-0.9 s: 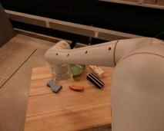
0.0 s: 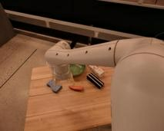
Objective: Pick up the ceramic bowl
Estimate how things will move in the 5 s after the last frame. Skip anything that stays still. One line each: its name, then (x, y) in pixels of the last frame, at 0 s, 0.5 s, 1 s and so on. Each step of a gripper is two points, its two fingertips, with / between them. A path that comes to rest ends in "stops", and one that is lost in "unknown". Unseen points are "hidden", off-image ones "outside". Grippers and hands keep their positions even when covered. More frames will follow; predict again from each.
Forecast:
robot's right gripper: (57, 86)/(73, 85) (57, 86)/(73, 85) (57, 86)/(73, 85) (57, 85)/(73, 83) (61, 66)/(76, 63) (62, 66)/(76, 63) (63, 61)/(76, 57) (70, 64)/(82, 62) (74, 67)/(86, 66) (75, 70)/(86, 68) (76, 70)/(88, 68)

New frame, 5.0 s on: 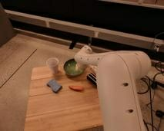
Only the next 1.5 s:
green ceramic bowl: (74, 68) (74, 68) (71, 68) (75, 66)
robot's right gripper: (76, 70)/(88, 68) (76, 72)/(85, 70) (81, 71)/(82, 71) (84, 66)/(85, 65)

